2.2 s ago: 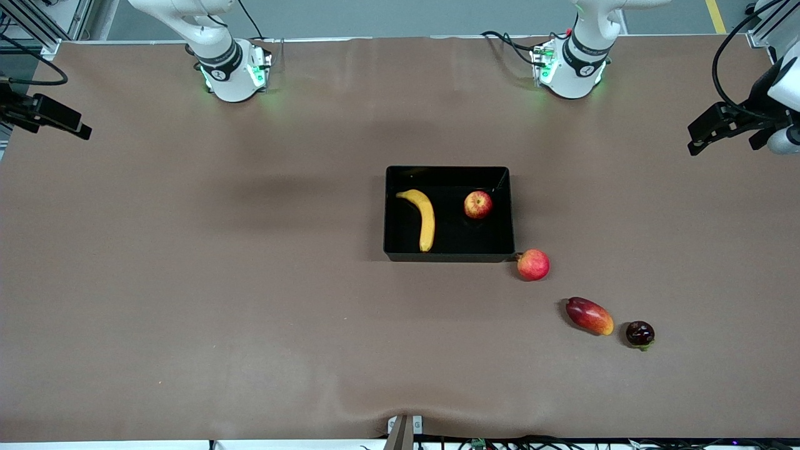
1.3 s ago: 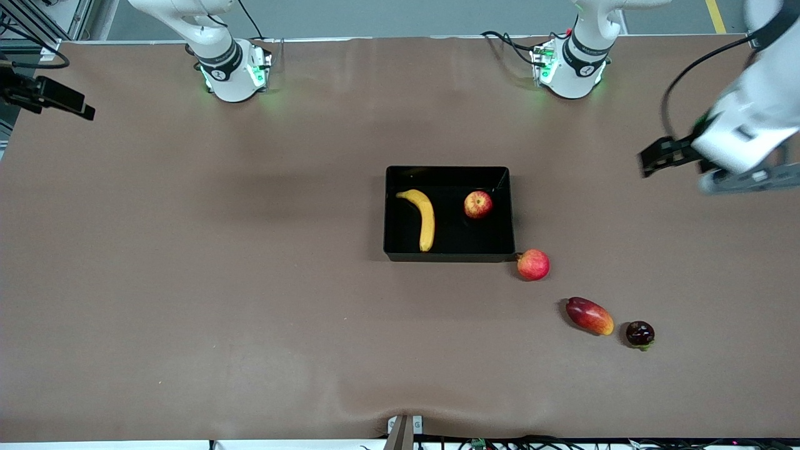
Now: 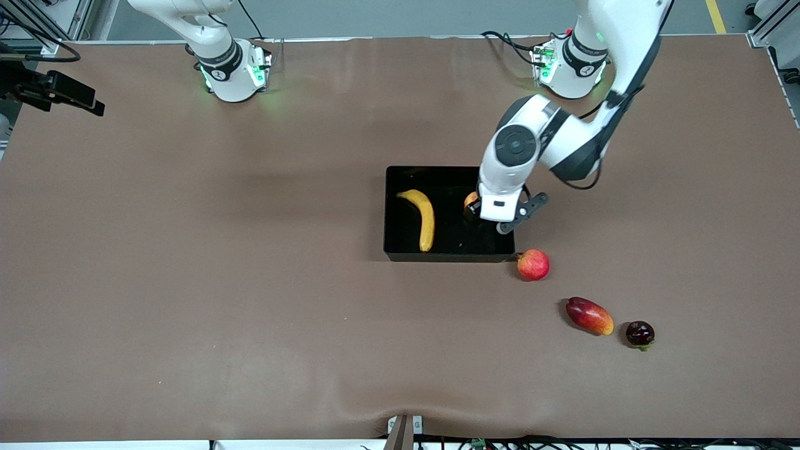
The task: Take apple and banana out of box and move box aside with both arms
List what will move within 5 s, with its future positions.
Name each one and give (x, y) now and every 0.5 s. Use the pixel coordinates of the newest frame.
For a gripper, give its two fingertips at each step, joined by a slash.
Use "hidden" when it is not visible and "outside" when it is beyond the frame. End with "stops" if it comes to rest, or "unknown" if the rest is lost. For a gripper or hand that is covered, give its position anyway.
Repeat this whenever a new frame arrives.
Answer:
red-yellow apple: (478, 205) (478, 205) hidden hidden (616, 236) (605, 243) (593, 250) (585, 255) stops
robot's left gripper: (474, 215)/(501, 194) (464, 217)/(487, 195) (467, 220)/(485, 203) (499, 231)/(519, 209) (608, 249)/(630, 228) (590, 254)/(610, 237) (578, 264)/(598, 248) (583, 263)/(613, 242) (495, 230)/(529, 213) (428, 227)/(459, 217) (420, 229)/(445, 222)
robot's right gripper: (53, 106)/(102, 110) (62, 117)/(111, 120) (58, 126)/(107, 130) (61, 142)/(108, 147) (59, 143)/(107, 148) (57, 143)/(105, 147) (37, 145)/(85, 152) (35, 147)/(82, 154) stops

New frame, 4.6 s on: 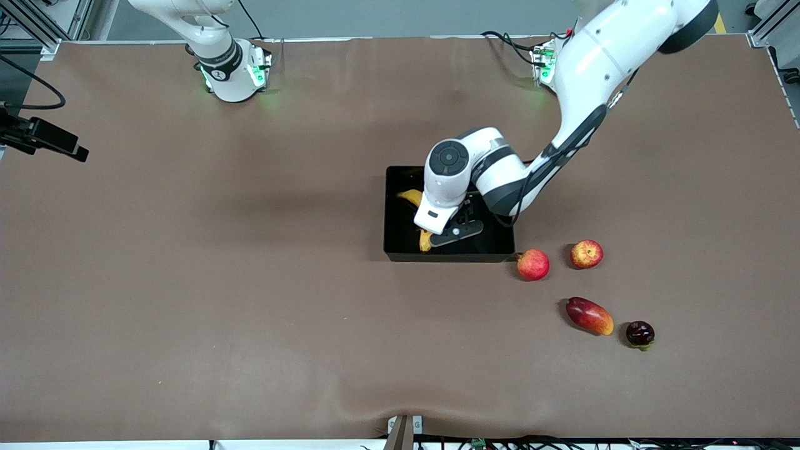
yellow banana: (421, 217) (424, 218) (426, 219) (429, 220) (522, 222) (614, 228) (653, 243) (646, 258) stops
black box: (449, 214) (448, 215) (448, 217) (448, 219) (448, 218) (448, 217) (448, 217) (443, 218) (397, 238) (277, 264) (173, 278)
robot's left gripper: (425, 228)/(456, 218) (420, 229)/(443, 223) (423, 233)/(436, 230) (433, 236)/(447, 232) (510, 241)/(527, 237) (628, 245)/(646, 244) (656, 258)/(671, 258) (645, 274)/(658, 272) (647, 285)/(678, 283) (683, 280)/(729, 275) (705, 247)/(757, 239)
robot's right gripper: (38, 150)/(85, 157) (38, 153)/(85, 160) (81, 190)/(125, 195) (186, 205)/(227, 201) (282, 232)/(319, 225) (353, 231)/(388, 224) (373, 228)/(400, 221) (384, 223)/(386, 222) (338, 243)/(340, 243) (212, 281)/(213, 281) (114, 271)/(115, 271)

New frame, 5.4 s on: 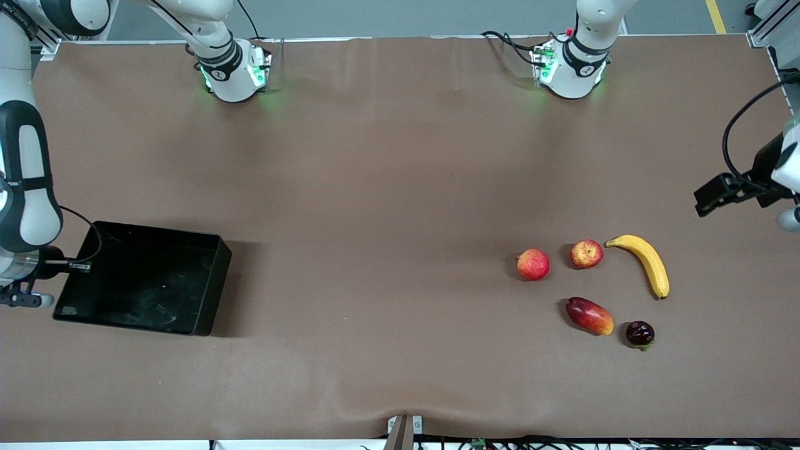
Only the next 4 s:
robot's left gripper: (702, 213)/(758, 204) (718, 183)/(775, 177) (711, 155)/(769, 149) (702, 146)/(756, 141) (701, 135)/(755, 130) (698, 137)/(752, 132) (698, 140)/(751, 134) stops
robot's right gripper: (97, 269)/(98, 269) (67, 279)/(87, 281) (39, 261)/(79, 263) (69, 223)/(114, 224) (68, 171)/(116, 168) (60, 153)/(109, 156) stops

